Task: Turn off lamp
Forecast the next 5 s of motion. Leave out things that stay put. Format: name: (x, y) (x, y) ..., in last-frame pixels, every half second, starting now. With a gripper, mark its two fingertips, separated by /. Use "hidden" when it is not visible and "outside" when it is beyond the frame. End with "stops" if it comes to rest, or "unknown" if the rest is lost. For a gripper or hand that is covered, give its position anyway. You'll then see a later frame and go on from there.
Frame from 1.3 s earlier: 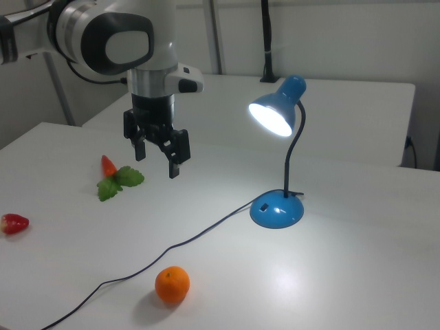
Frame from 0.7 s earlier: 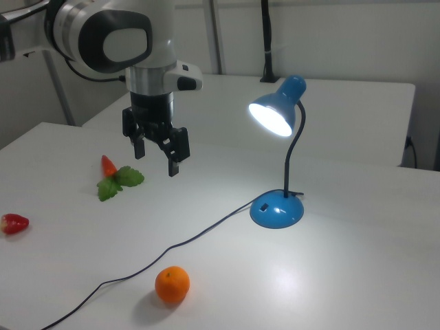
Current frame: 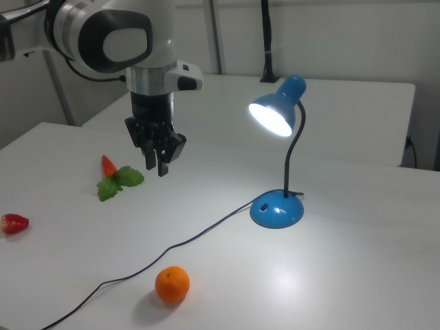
gripper: (165, 174)/(152, 167) (168, 172)/(163, 170) (187, 173)/(184, 171) (211, 179)/(207, 177) (234, 187)/(232, 185) (249, 194)/(247, 191) (262, 194)/(260, 192) (268, 200)/(266, 198) (270, 206)/(268, 204) (268, 207)/(266, 205) (266, 205)/(264, 203)

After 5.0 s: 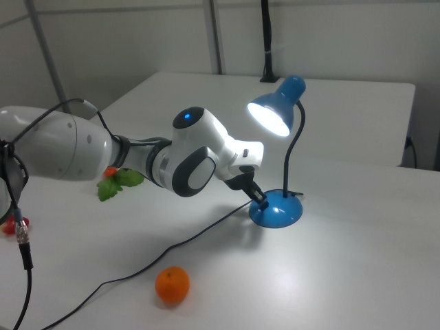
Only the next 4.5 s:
gripper: (266, 205)/(264, 203) (264, 205)/(262, 203) (263, 205)/(261, 203) (263, 205)/(261, 203) (261, 208)/(259, 206) (257, 212)/(255, 210) (239, 210)/(237, 208) (209, 196)/(203, 193) (193, 188)/(170, 176) (182, 192)/(149, 177)

